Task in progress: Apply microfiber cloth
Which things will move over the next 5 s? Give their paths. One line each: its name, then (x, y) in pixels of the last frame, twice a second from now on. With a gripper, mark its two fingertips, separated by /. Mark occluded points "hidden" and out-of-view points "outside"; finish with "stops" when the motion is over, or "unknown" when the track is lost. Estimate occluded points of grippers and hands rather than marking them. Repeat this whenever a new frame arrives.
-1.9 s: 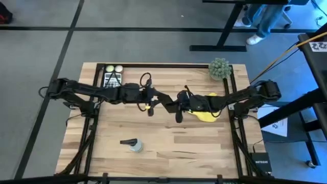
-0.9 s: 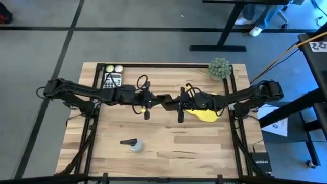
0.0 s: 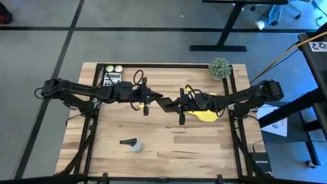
dark wallet: (165, 105) (167, 102) (166, 101) (167, 101) (166, 105) (165, 112) (162, 121) (159, 130) (155, 133) (151, 135) (148, 136)
spray bottle: (134, 145) (134, 145) (134, 145) (134, 145) (134, 145) (134, 145) (134, 145) (134, 145) (134, 143) (135, 139) (135, 137)
left gripper: (163, 95)/(163, 97) (159, 100)/(159, 101) (159, 100)/(159, 101) (160, 99)/(160, 100) (152, 101)/(152, 102) (138, 105)/(138, 106) (133, 123)/(133, 125) (130, 144)/(130, 146) (131, 144)/(131, 145) (132, 138)/(132, 139) (132, 132)/(132, 134)
right gripper: (164, 105)/(164, 107) (166, 102)/(166, 103) (165, 101)/(165, 103) (165, 101)/(165, 102) (166, 105)/(166, 107) (166, 113)/(166, 114) (163, 121)/(163, 123) (160, 130)/(160, 132) (156, 133)/(156, 134) (152, 134)/(152, 136) (149, 135)/(149, 137)

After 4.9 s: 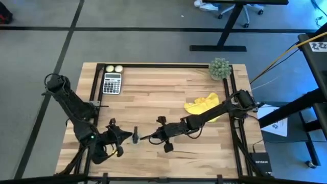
dark wallet: (148, 136) (148, 135) (148, 134) (148, 133) (148, 133) (148, 132) (147, 126) (144, 123) stops
left gripper: (133, 133)/(133, 134) (130, 131)/(130, 132) (127, 129)/(127, 130) (124, 127)/(124, 128) (122, 131)/(122, 132) (120, 133)/(120, 136) (120, 131)/(120, 137) (121, 127)/(121, 138) (122, 126)/(122, 138) (122, 125)/(122, 137) (123, 123)/(123, 137)
right gripper: (149, 135)/(149, 137) (149, 134)/(149, 136) (150, 133)/(150, 135) (150, 132)/(150, 133) (150, 132)/(150, 133) (149, 131)/(149, 132) (148, 126)/(148, 128) (146, 124)/(146, 126) stops

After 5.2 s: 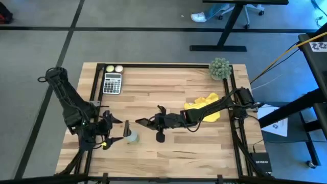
dark wallet: (145, 123) (146, 124) (146, 124) (140, 119) (134, 111) (132, 110) (131, 110) (131, 110) (132, 110) (134, 108) (135, 108)
left gripper: (123, 122)/(124, 137) (125, 122)/(126, 139) (131, 121)/(132, 137) (134, 124)/(134, 141) (134, 125)/(135, 141) (134, 125)/(135, 141) (134, 126)/(134, 139) (134, 128)/(134, 139) (134, 129)/(133, 139) (132, 129)/(131, 140) (135, 125)/(134, 137)
right gripper: (146, 124)/(146, 125) (147, 124)/(147, 126) (147, 124)/(147, 126) (142, 119)/(142, 121) (135, 112)/(135, 113) (132, 110)/(132, 112) (132, 111)/(132, 112) (132, 111)/(132, 112) (133, 110)/(133, 112) (135, 109)/(135, 110) (136, 109)/(136, 110)

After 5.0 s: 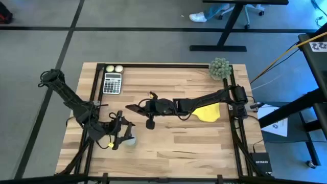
dark wallet: (135, 108) (136, 109) (136, 109) (139, 104) (146, 103) (156, 104) (163, 108) (166, 107) (165, 105) (164, 102) (162, 101)
spray bottle: (130, 138) (129, 142) (124, 139) (121, 138) (119, 138) stops
left gripper: (135, 125)/(134, 137) (133, 130)/(131, 143) (126, 128)/(123, 140) (117, 124)/(118, 137) (114, 118)/(115, 132) (125, 108)/(126, 122) (152, 100)/(154, 113) (160, 97)/(160, 112) (164, 92)/(164, 105) (166, 95)/(166, 100) (165, 96)/(165, 99)
right gripper: (136, 109)/(136, 110) (137, 110)/(137, 111) (137, 110)/(137, 111) (140, 105)/(140, 107) (148, 103)/(148, 105) (157, 104)/(157, 106) (162, 109)/(162, 110) (164, 108)/(164, 109) (163, 105)/(163, 107) (163, 102)/(163, 104) (181, 102)/(182, 107)

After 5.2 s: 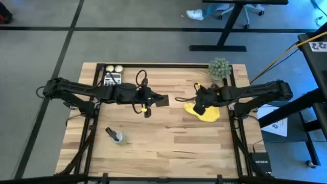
dark wallet: (161, 101) (161, 103) (163, 100) (163, 95) (164, 93) (165, 95) (165, 99) (165, 100) hidden hidden hidden
yellow microfiber cloth: (204, 108) (201, 107) (179, 113) (166, 103) (166, 100) (168, 104) (168, 111) (170, 105) (168, 98) (166, 97) (165, 98)
right gripper: (190, 102)/(192, 109) (196, 107)/(197, 110) (183, 111)/(183, 113) (172, 104)/(171, 106) (169, 101)/(168, 103) (171, 104)/(170, 106) (172, 110)/(171, 112) (173, 105)/(172, 108) (169, 98)/(168, 100) (167, 96)/(166, 98) (167, 97)/(166, 99)

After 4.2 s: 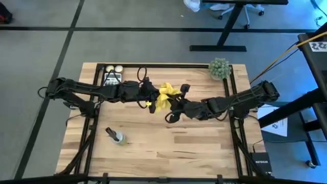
yellow microfiber cloth: (167, 97) (165, 97) (164, 98) (166, 98) (177, 99) (165, 111) (160, 115) (161, 120) (162, 113) (176, 122) (163, 109)
left gripper: (167, 92)/(167, 94) (167, 93)/(167, 95) (167, 93)/(167, 95) (167, 93)/(167, 95) (167, 95)/(167, 97) (168, 97)/(168, 99) (168, 98)/(168, 100) (167, 100)/(167, 102) (167, 96)/(167, 98) (167, 100)/(167, 102) (167, 96)/(167, 98)
right gripper: (168, 96)/(167, 98) (167, 96)/(166, 99) (166, 97)/(165, 99) (169, 96)/(168, 98) (179, 98)/(178, 100) (170, 106)/(169, 108) (164, 110)/(163, 112) (165, 115)/(164, 117) (166, 109)/(165, 111) (177, 119)/(176, 121) (169, 103)/(168, 105)

